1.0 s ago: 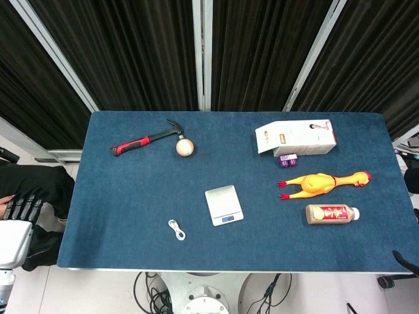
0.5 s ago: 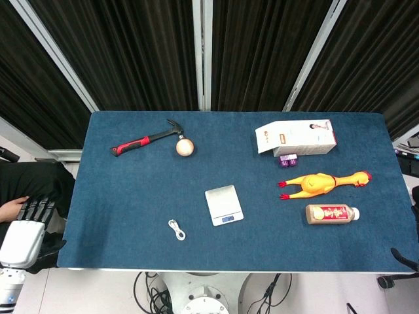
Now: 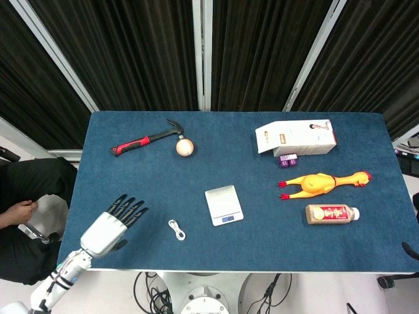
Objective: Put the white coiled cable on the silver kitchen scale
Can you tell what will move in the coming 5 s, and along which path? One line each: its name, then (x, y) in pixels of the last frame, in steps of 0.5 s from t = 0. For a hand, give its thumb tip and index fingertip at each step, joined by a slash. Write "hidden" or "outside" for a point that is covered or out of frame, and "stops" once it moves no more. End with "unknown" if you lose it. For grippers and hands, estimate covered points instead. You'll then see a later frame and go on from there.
white coiled cable: (177, 230) (177, 230) (177, 230) (177, 230) (176, 231) (179, 227) (197, 214) (219, 206) (225, 204) stops
left robot hand: (126, 241)/(147, 209) (157, 247)/(181, 218) (166, 243)/(188, 221) (168, 238)/(187, 222) (170, 237)/(183, 227) (176, 231)/(184, 222) (196, 218)/(200, 209) (219, 211)/(221, 202) (226, 209)/(233, 196) (217, 208)/(234, 181) (164, 213)/(177, 175)
right robot hand: (403, 243)/(418, 213) (404, 243)/(418, 213) (405, 244)/(418, 214) (403, 245)/(418, 213) (402, 246)/(417, 213) (402, 245)/(417, 213) (406, 246)/(418, 214) (414, 248)/(418, 215) (416, 247)/(418, 216) (413, 244)/(418, 214) (400, 243)/(414, 208)
human hand: (31, 201)/(37, 205) (35, 211)/(33, 222) stops

